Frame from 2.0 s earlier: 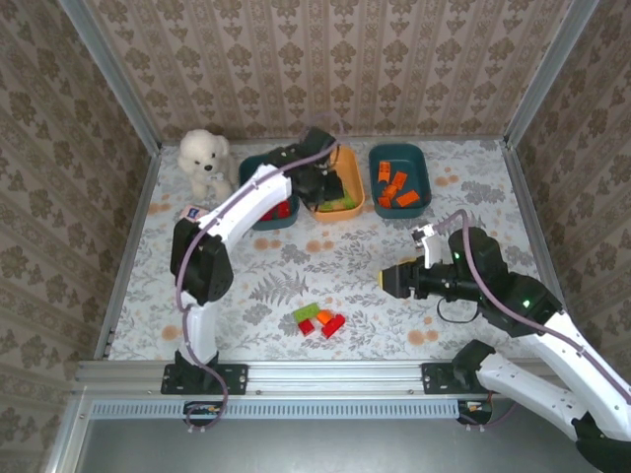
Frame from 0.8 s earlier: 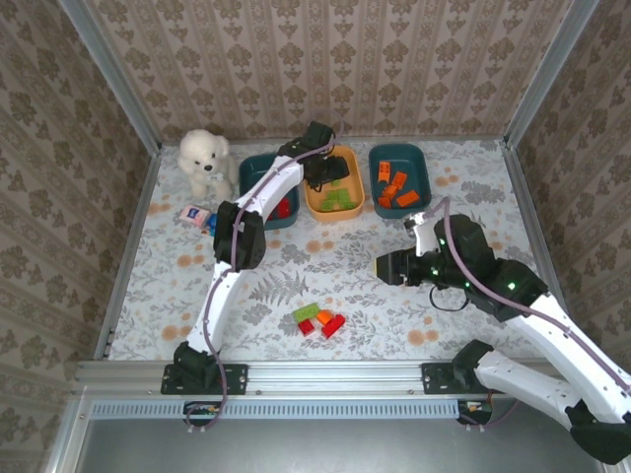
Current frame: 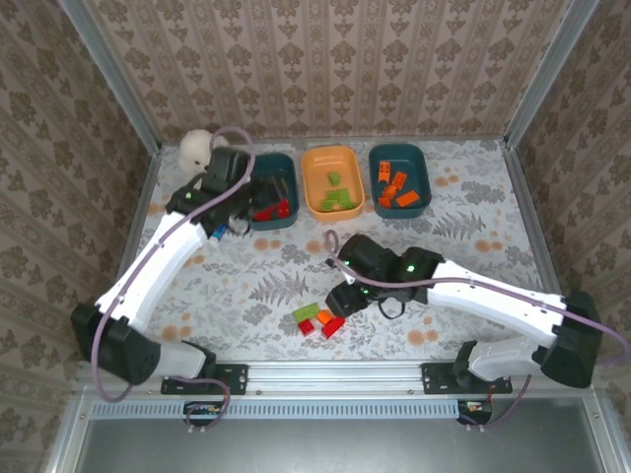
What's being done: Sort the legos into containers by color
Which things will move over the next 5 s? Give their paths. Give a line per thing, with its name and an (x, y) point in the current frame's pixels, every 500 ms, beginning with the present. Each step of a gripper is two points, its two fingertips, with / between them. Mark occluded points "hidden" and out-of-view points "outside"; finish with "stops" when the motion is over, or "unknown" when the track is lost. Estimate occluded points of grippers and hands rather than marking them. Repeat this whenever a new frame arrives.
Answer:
small orange lego brick: (323, 316) (323, 316) hidden hidden hidden hidden hidden (382, 178) (381, 182) stops
robot's left gripper: (258, 201)/(280, 190) (222, 264)/(243, 252) (216, 274)/(237, 261) (216, 274)/(236, 261) (216, 273)/(237, 260) (248, 264)/(270, 256) (276, 246)/(298, 242) (278, 240)/(300, 236) (283, 239)/(305, 236) (315, 272)/(336, 282) (328, 315)/(345, 330)
robot's right gripper: (333, 304)/(349, 291) (308, 305)/(320, 293) (318, 321)/(331, 307) (321, 325)/(332, 313) (322, 321)/(330, 313) (349, 235)/(358, 232) (381, 171)/(389, 173) (379, 175)/(385, 178) (375, 175)/(389, 181) (381, 169)/(398, 175) (387, 229)/(403, 230)

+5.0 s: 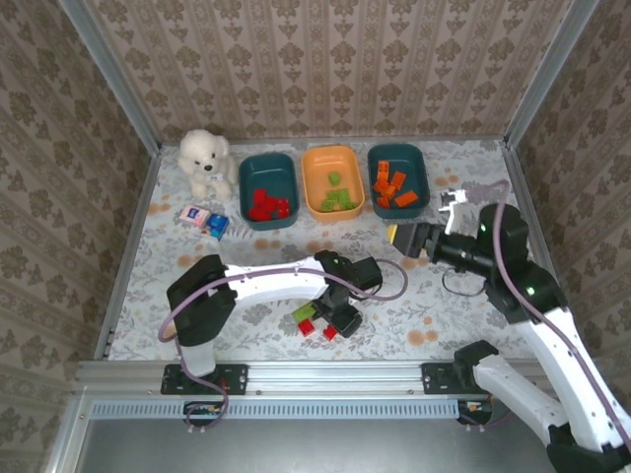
long red lego brick: (333, 326) (333, 326) (318, 256) (285, 196) (280, 184) stops
robot's left gripper: (328, 315)/(345, 330) (329, 326)/(337, 334) (326, 265)/(333, 268) (277, 190)/(283, 188) (276, 184)/(282, 182) (275, 191)/(287, 185) (267, 164)/(282, 155) (250, 238)/(264, 226) (223, 274)/(237, 260) (222, 281)/(236, 267) (223, 280)/(237, 266)
robot's right gripper: (388, 230)/(403, 231) (393, 255)/(406, 257) (387, 246)/(400, 248) (348, 233)/(363, 234) (342, 236)/(359, 237) (335, 255)/(354, 249) (332, 278)/(343, 257) (329, 309)/(327, 280) (318, 314)/(313, 286) (311, 316)/(306, 292) (304, 315)/(301, 301)

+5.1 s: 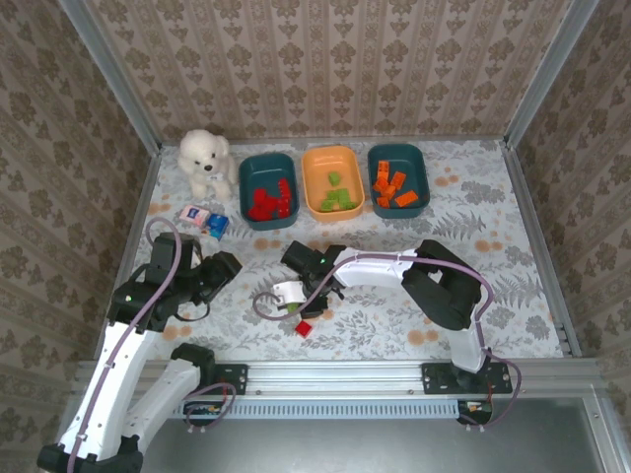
long green lego brick: (299, 305) (299, 286) (324, 165) hidden (315, 188) stops
small red lego brick: (303, 328) (303, 328) (303, 328) (303, 328) (303, 328) (303, 328) (303, 328) hidden hidden hidden (273, 190)
robot's left gripper: (223, 280)/(237, 267) (225, 281)/(239, 267) (256, 268)/(272, 259) (265, 257)/(281, 250) (267, 263)/(284, 257) (268, 267)/(286, 262) (283, 306)/(305, 316) (291, 324)/(311, 337) (301, 329)/(312, 336) (299, 256)/(308, 257) (270, 186)/(278, 184)
robot's right gripper: (303, 313)/(301, 302) (302, 291)/(303, 282) (323, 176)/(330, 172) (315, 181)/(324, 182) (314, 187)/(324, 189) (314, 186)/(328, 189) (318, 172)/(336, 171) (373, 269)/(388, 266) (371, 273)/(387, 272) (369, 269)/(385, 267) (345, 242)/(361, 241)

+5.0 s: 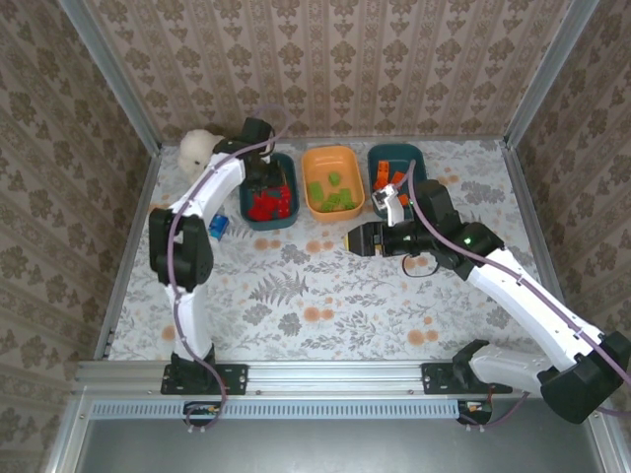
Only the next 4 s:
robot's left gripper: (270, 187)/(278, 185) (266, 181)/(273, 179) (262, 188)/(270, 185) (256, 190)/(273, 183) (229, 191)/(260, 172) (152, 243)/(188, 224) (161, 244)/(195, 234) (174, 239)/(209, 232) (197, 229)/(230, 230)
robot's right gripper: (345, 242)/(362, 241) (344, 239)/(361, 238) (344, 237)/(361, 237) (344, 237)/(361, 237) (350, 226)/(380, 223) (428, 201)/(466, 211) (428, 221)/(464, 223) (430, 224)/(465, 227) (430, 215)/(465, 219)

